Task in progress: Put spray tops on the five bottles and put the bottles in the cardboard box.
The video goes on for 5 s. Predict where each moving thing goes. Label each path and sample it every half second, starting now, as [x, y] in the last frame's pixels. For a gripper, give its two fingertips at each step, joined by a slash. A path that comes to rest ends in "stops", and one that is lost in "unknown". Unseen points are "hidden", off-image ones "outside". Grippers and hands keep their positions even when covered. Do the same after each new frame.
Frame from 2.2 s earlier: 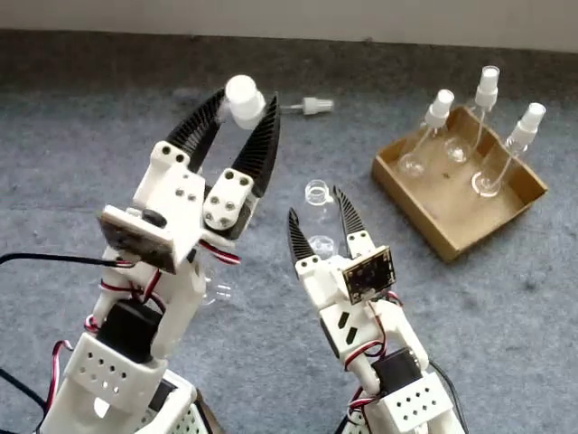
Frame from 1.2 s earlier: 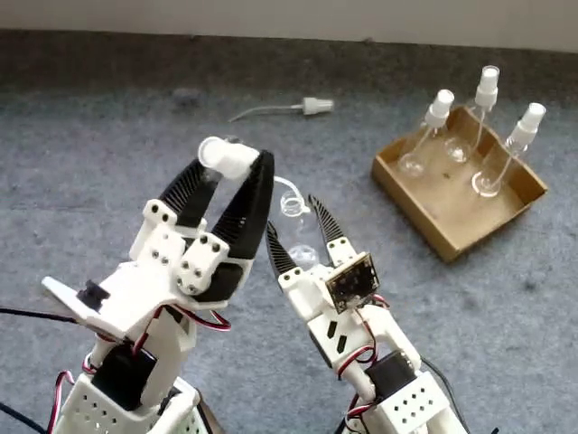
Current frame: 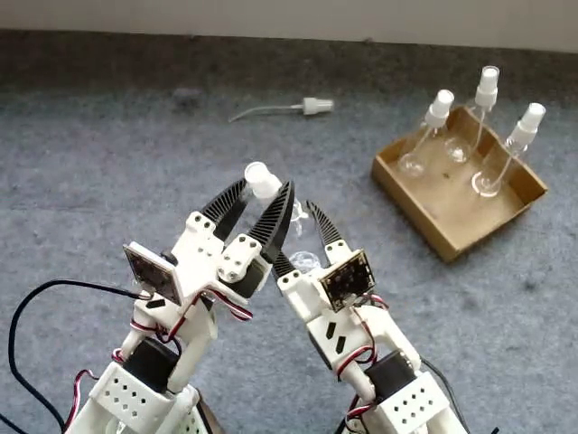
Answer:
white spray top: [271, 191] [274, 201] [276, 205] [279, 209] [281, 204] [282, 197] [280, 199] [269, 208] [269, 218] [287, 206] [331, 190]
clear plastic bottle: [299, 235] [301, 238] [301, 239] [302, 239] [304, 238] [307, 237] [305, 238] [292, 246] [283, 251] [301, 238] [340, 224]
left gripper: [247, 177]/[292, 181] [253, 187]/[294, 191] [251, 190]/[297, 196] [248, 192]/[300, 201] [241, 184]/[297, 199] [224, 171]/[269, 185] [205, 167]/[223, 167] [216, 172]/[234, 174] [230, 178]/[248, 181] [236, 183]/[254, 187] [237, 185]/[253, 189]
right gripper: [267, 226]/[307, 200] [266, 229]/[304, 197] [266, 229]/[305, 197] [266, 229]/[305, 197] [271, 227]/[310, 195] [275, 224]/[314, 193] [272, 226]/[311, 195] [257, 236]/[294, 202] [247, 244]/[283, 207] [269, 228]/[307, 197] [309, 209]/[352, 186]

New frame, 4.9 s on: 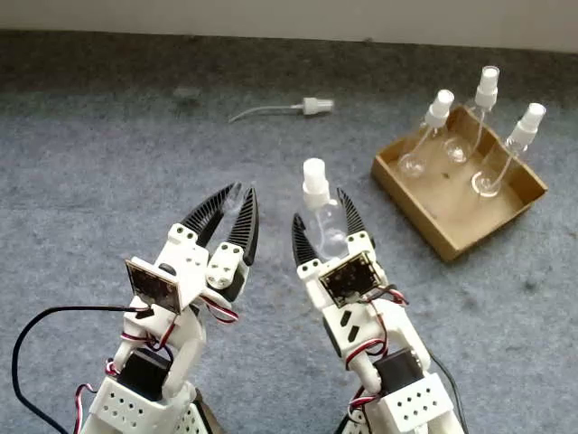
white spray top: [317, 193] [387, 178] [422, 173] [438, 165] [381, 147] [327, 133] [298, 135] [314, 147] [321, 153] [283, 178] [288, 215]
clear plastic bottle: [328, 226] [388, 215] [417, 208] [430, 200] [381, 185] [335, 173] [309, 174] [311, 186] [290, 191] [261, 213] [242, 207]
left gripper: [236, 183]/[253, 186] [240, 194]/[256, 200] [240, 197]/[256, 202] [243, 202]/[259, 206] [258, 211]/[274, 217] [271, 219]/[286, 227] [278, 225]/[289, 234] [284, 231]/[296, 243] [290, 234]/[301, 247] [292, 236]/[302, 249] [277, 225]/[289, 235]
right gripper: [296, 212]/[338, 187] [362, 195]/[411, 183] [394, 183]/[447, 176] [409, 171]/[465, 167] [357, 165]/[409, 153] [307, 160]/[355, 140] [277, 161]/[321, 133] [284, 167]/[331, 144] [276, 174]/[327, 163] [242, 201]/[294, 184] [237, 207]/[278, 184]

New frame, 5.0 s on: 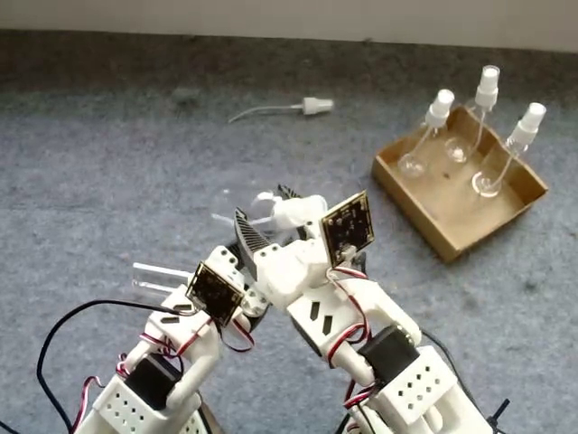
white spray top: [288, 215] [324, 196] [442, 191] hidden hidden hidden hidden hidden hidden hidden hidden
clear plastic bottle: [242, 207] [283, 188] [413, 180] [428, 177] [442, 174] [454, 172] hidden hidden hidden hidden hidden
left gripper: [277, 225]/[289, 235] [275, 226]/[287, 233] [274, 226]/[286, 232] [270, 224]/[283, 231] [266, 222]/[280, 229] stops
right gripper: [237, 207]/[278, 184] [277, 188]/[321, 166] [404, 169]/[446, 165] [418, 167]/[459, 164] [431, 165]/[471, 164] [443, 163]/[482, 164] [446, 167]/[483, 168] [448, 163]/[485, 165] [448, 163]/[485, 165] [447, 165]/[484, 166] [439, 161]/[476, 162]

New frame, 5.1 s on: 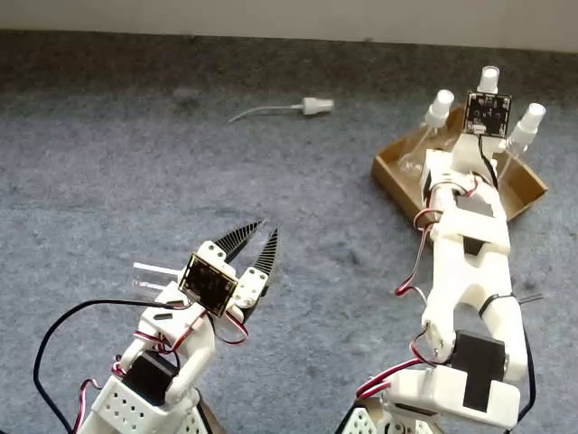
right gripper: [437, 160]/[474, 161] [437, 157]/[474, 158] [450, 153]/[487, 156] [449, 156]/[486, 160] [448, 159]/[485, 163] [447, 162]/[484, 166] [447, 164]/[484, 167] [445, 166]/[487, 171] [444, 169]/[490, 174] [445, 168]/[497, 173] [454, 162]/[510, 169]

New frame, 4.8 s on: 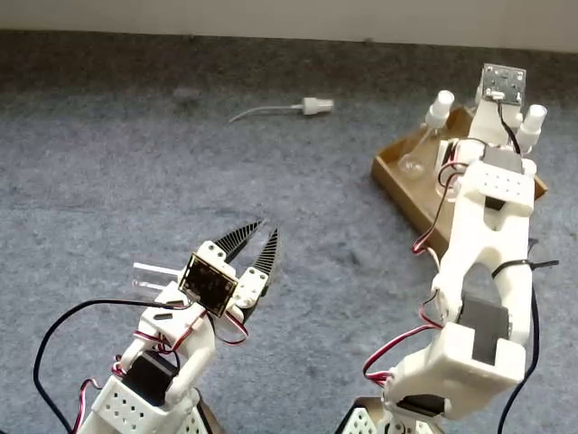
left gripper: [263, 221]/[277, 228] [259, 219]/[275, 226] [223, 197]/[240, 202] [187, 185]/[204, 188] [152, 186]/[169, 188] [94, 222]/[110, 221] [39, 276]/[55, 271] [46, 275]/[62, 269] [45, 275]/[61, 270] stops
right gripper: [449, 163]/[503, 169] [461, 161]/[521, 169] [404, 200]/[463, 196] [354, 235]/[409, 219] [316, 263]/[361, 236] [273, 285]/[309, 241] [225, 289]/[254, 233] [180, 294]/[203, 243] [165, 311]/[181, 259] [169, 301]/[183, 259] [183, 276]/[201, 240]

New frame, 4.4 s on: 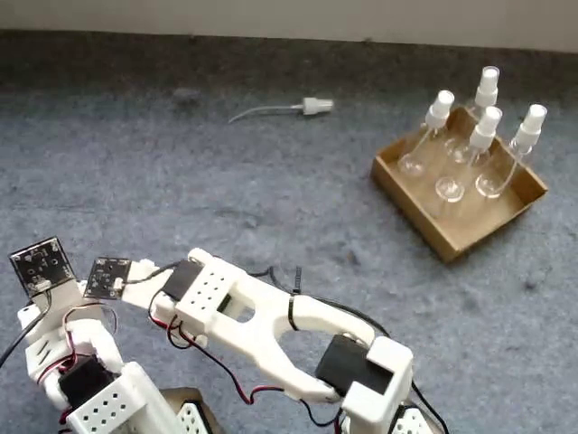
clear plastic bottle: hidden hidden hidden [211, 183] [261, 180] [308, 218] [316, 231] [300, 240] hidden hidden [300, 244]
left gripper: [42, 276]/[58, 270] [42, 276]/[58, 271] [42, 276]/[58, 271] [42, 277]/[58, 271] [42, 277]/[58, 271] [49, 273]/[65, 268] [51, 272]/[67, 268] [53, 271]/[70, 266] stops
right gripper: [166, 306]/[180, 262] [180, 281]/[198, 244] [194, 256]/[216, 225] [205, 218]/[234, 190] [251, 206]/[287, 183] [294, 242]/[330, 224] [299, 254]/[336, 239] [291, 264]/[323, 242] [288, 269]/[328, 242] [289, 265]/[332, 239] [301, 244]/[354, 223]

